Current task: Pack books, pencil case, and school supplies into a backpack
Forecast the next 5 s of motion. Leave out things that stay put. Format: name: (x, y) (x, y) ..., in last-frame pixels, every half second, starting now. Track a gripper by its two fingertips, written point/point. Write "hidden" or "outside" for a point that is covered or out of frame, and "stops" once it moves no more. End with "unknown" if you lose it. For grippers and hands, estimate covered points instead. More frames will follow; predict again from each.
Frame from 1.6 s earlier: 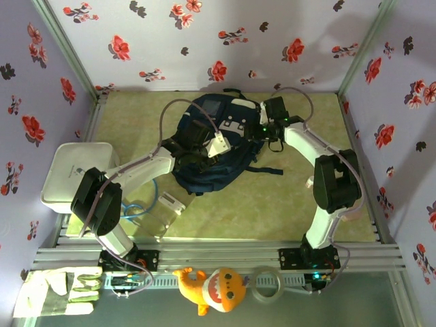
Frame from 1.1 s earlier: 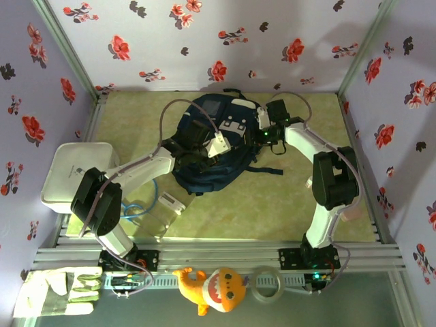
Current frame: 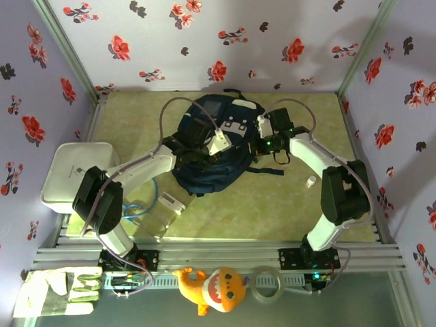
navy blue backpack: (219, 142) (222, 140) (225, 138) (226, 138) (225, 139) (223, 138) (221, 138) (219, 138) (221, 138) (225, 139) (229, 141)
left gripper: (215, 159)/(213, 162) (221, 155)/(218, 158) (226, 150)/(224, 153) (228, 148)/(226, 152) (227, 150)/(225, 153) (227, 154)/(226, 157) (228, 158)/(227, 161) (226, 161)/(226, 164) (216, 162)/(216, 166) (214, 165)/(213, 168) (221, 167)/(219, 170)
right gripper: (250, 146)/(251, 150) (250, 147)/(250, 151) (249, 148)/(248, 152) (246, 142)/(249, 151) (240, 132)/(250, 149) (237, 132)/(246, 148) (234, 133)/(242, 147) (231, 133)/(240, 146) (234, 132)/(242, 146) (237, 133)/(245, 149) (239, 139)/(247, 155)

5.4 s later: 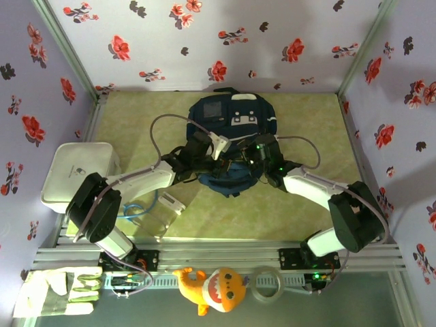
navy blue backpack: (232, 142) (235, 142) (236, 143) (235, 143) (228, 139) (217, 134) stops
left gripper: (228, 167)/(225, 170) (214, 168)/(212, 171) (203, 162)/(202, 165) (196, 149)/(195, 153) (187, 138)/(186, 142) (175, 133)/(175, 137) (170, 128)/(171, 132) stops
right gripper: (240, 144)/(247, 161) (247, 139)/(253, 154) (248, 136)/(255, 151) (248, 133)/(255, 148) (242, 131)/(251, 147) (241, 133)/(253, 150) (296, 153)/(305, 164) (324, 176)/(335, 184) (331, 185)/(343, 192) stops

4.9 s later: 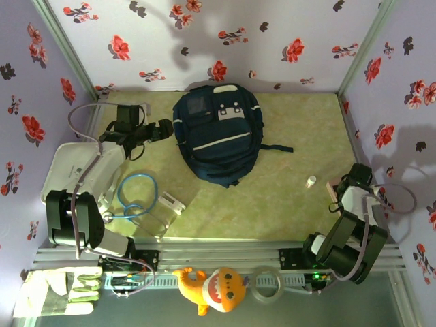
pink pencil case: (345, 199) (341, 187) (333, 173) (325, 158) (319, 156) (315, 157) (311, 157) (310, 156) (305, 142) (302, 140) (297, 142)
left gripper: (172, 125)/(173, 129) (172, 125)/(174, 130) (173, 125)/(174, 130) (174, 125)/(175, 130) (174, 126)/(175, 130) (174, 126)/(176, 131) (174, 126)/(176, 131) (184, 127)/(185, 132) (221, 148)/(217, 154) (228, 159)/(223, 163) (225, 148)/(222, 151)
right gripper: (333, 187)/(345, 194) (330, 176)/(339, 187) (325, 162)/(334, 172) (319, 147)/(328, 156) (311, 148)/(317, 156) (303, 152)/(305, 160) (298, 154)/(297, 164) (298, 153)/(297, 163) (295, 142)/(293, 151) (291, 138)/(288, 148) (286, 142)/(283, 151)

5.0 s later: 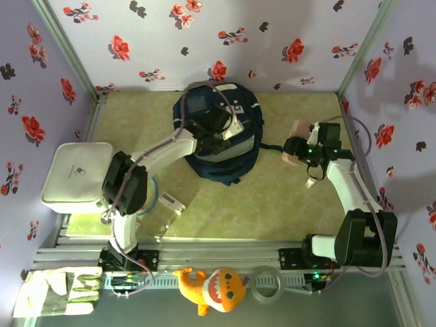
pink pencil case: (297, 142) (260, 145) (246, 139) (237, 129) (232, 126) (227, 125) hidden hidden hidden hidden hidden
left gripper: (225, 148)/(222, 151) (225, 127)/(223, 130) (227, 121)/(224, 124) (227, 114)/(226, 117) (226, 111)/(225, 114) (226, 110)/(225, 114) (227, 111)/(226, 115) (224, 117)/(223, 126) (200, 125)/(195, 139) (193, 132)/(186, 148) (199, 134)/(192, 148)
right gripper: (286, 142)/(283, 151) (251, 146)/(249, 156) (237, 137)/(235, 146) (234, 125)/(232, 133) (231, 122)/(229, 130) (232, 120)/(230, 130) (240, 123)/(238, 132) (263, 132)/(264, 142) (247, 140)/(247, 149) (237, 140)/(237, 148) (239, 130)/(239, 138)

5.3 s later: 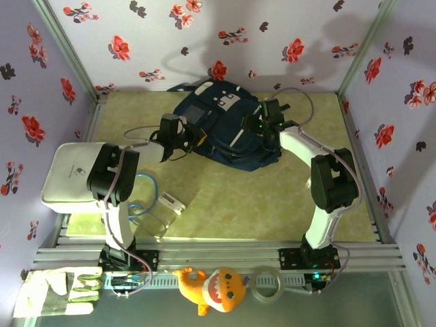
left gripper: (204, 135)/(198, 145) (210, 136)/(204, 145) (214, 137)/(208, 145) stops
right gripper: (244, 120)/(243, 127) (228, 140)/(229, 147) (215, 156)/(217, 162) (212, 151)/(215, 156) (212, 149)/(215, 154) (211, 148)/(213, 152) (226, 156)/(229, 161) (223, 157)/(225, 164) (220, 157)/(222, 164) (218, 154)/(220, 160) (216, 153)/(218, 158)

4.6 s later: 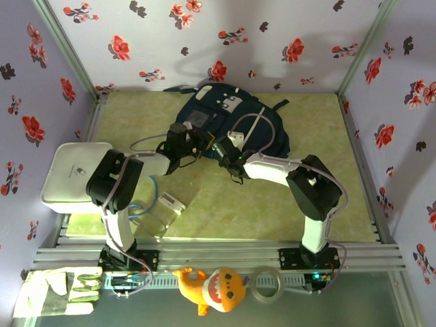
navy blue backpack: (232, 125) (232, 125) (232, 125) (233, 126) (231, 125) (227, 124) (223, 124) (211, 125) (206, 125) stops
left gripper: (213, 138)/(208, 147) (213, 138)/(208, 147) (213, 138)/(208, 147) (215, 139)/(209, 148) (211, 139)/(206, 147) (204, 137)/(199, 146) (198, 136)/(191, 145) (191, 137)/(185, 148) (191, 140)/(185, 150) stops
right gripper: (217, 154)/(219, 159) (215, 153)/(218, 157) (213, 152)/(215, 155) (225, 155)/(227, 158) (230, 155)/(231, 160) (228, 154)/(230, 161) (227, 153)/(228, 161) (208, 152)/(209, 161) (200, 152)/(202, 160) (208, 151)/(210, 159) (219, 149)/(221, 157)

